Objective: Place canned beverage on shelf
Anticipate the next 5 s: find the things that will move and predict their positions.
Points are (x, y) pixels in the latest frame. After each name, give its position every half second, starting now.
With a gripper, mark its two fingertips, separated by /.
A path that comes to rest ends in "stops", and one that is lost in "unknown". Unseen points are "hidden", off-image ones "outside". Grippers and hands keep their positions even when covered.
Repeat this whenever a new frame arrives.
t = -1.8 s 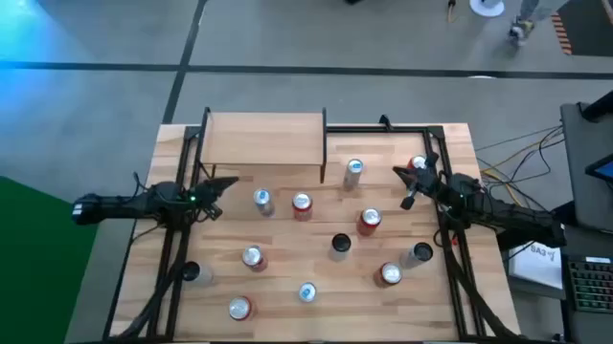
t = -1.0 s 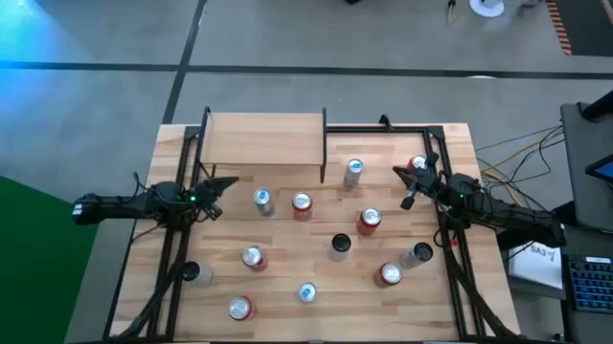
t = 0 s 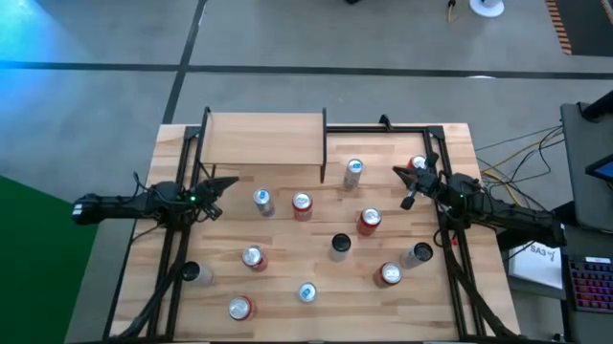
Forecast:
robot's left gripper: (239, 178)/(239, 178) (239, 178)/(239, 178) (239, 178)/(239, 178) (242, 200)/(242, 200) (219, 242)/(219, 242) (199, 248)/(199, 248) (219, 186)/(219, 186) (229, 200)/(229, 200) (245, 197)/(245, 197) (246, 210)/(246, 210) (228, 238)/(228, 238)

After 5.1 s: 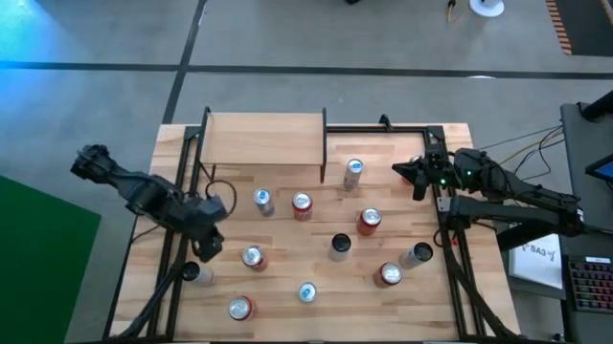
robot's left gripper: (222, 241)/(222, 241) (195, 278)/(195, 278) (189, 277)/(190, 279) (187, 270)/(191, 287) (192, 260)/(196, 277) (193, 257)/(197, 274) (200, 264)/(204, 293) (195, 267)/(202, 297) (189, 256)/(195, 286) stops

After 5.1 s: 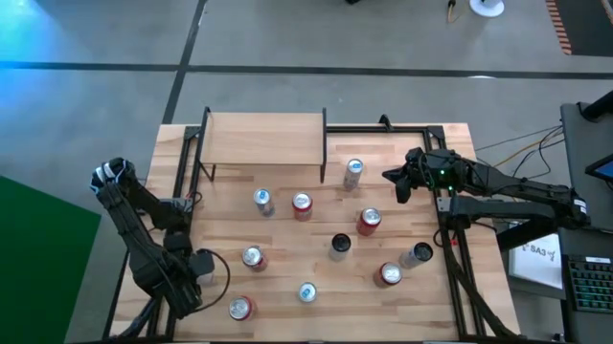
tall white can with black lid: (198, 273) (198, 276) (204, 275) (211, 273) (219, 271) (231, 218) (244, 154) (251, 111) (256, 115) (267, 129) (255, 130)
robot's left gripper: (191, 261)/(195, 284) (189, 265)/(193, 283) (187, 263)/(192, 280) (199, 256)/(206, 272) (203, 256)/(210, 272) (237, 187)/(247, 202) (231, 119)/(244, 129) (232, 100)/(243, 110) (240, 104)/(249, 115) (247, 117)/(255, 127) (240, 121)/(249, 131)

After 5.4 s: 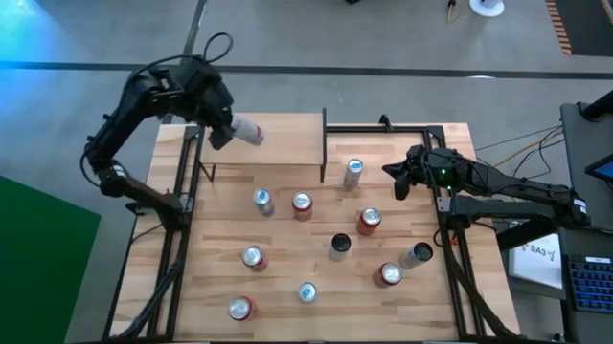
tall white can with black lid: (240, 128) (239, 136) (239, 140) (244, 140) (246, 140) (245, 138) (242, 136) (243, 127) (245, 127) (244, 132) (239, 135)
robot's left gripper: (226, 118)/(233, 133) (219, 125)/(228, 138) (221, 130)/(232, 142) (227, 127)/(237, 140) (233, 127)/(240, 142) (230, 123)/(236, 139) (231, 122)/(236, 139) (236, 104)/(243, 122) (242, 111)/(248, 127) (236, 109)/(243, 124) (231, 116)/(238, 131)

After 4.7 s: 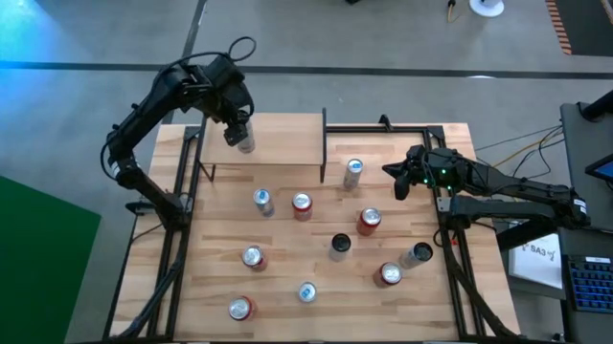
tall white can with black lid: (243, 135) (236, 135) (229, 139) (214, 130) (217, 133) stops
robot's left gripper: (235, 115)/(242, 129) (226, 116)/(234, 131) (217, 120)/(228, 132) (202, 113)/(215, 124) (205, 115)/(218, 125) (208, 121)/(221, 131) (209, 120)/(223, 131) (209, 119)/(224, 131) (204, 117)/(219, 130) (194, 99)/(211, 112) (212, 115)/(224, 127)
robot's right gripper: (381, 168)/(381, 168) (381, 168)/(381, 168) (381, 168)/(381, 168) (381, 168)/(381, 168) (381, 169)/(381, 169) (381, 169)/(381, 169) (381, 169)/(381, 169) (381, 169)/(381, 169) (381, 169)/(381, 169) (371, 160)/(371, 160) (349, 140)/(349, 140)

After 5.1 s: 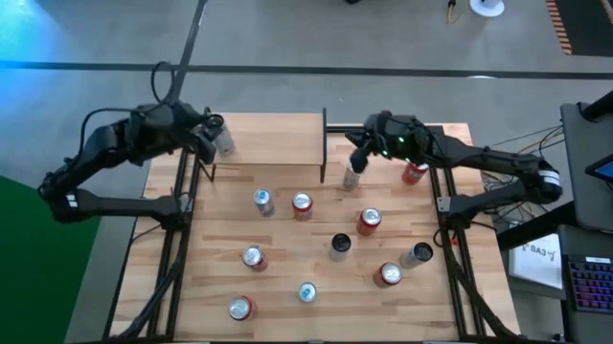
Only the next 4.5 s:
robot's left gripper: (212, 118)/(222, 129) (220, 143)/(220, 143) (217, 152)/(217, 152) (226, 159)/(226, 159) (224, 155)/(224, 155) (219, 149)/(219, 149) (222, 148)/(222, 148) (220, 147)/(220, 147) (216, 148)/(216, 148) (214, 145)/(214, 145)
robot's right gripper: (343, 134)/(343, 134) (317, 117)/(317, 117) (294, 111)/(294, 111) (271, 119)/(271, 119) (256, 117)/(256, 117) (245, 117)/(245, 117) (238, 114)/(238, 114) (235, 118)/(235, 118) (233, 124)/(233, 124) (230, 128)/(230, 128)

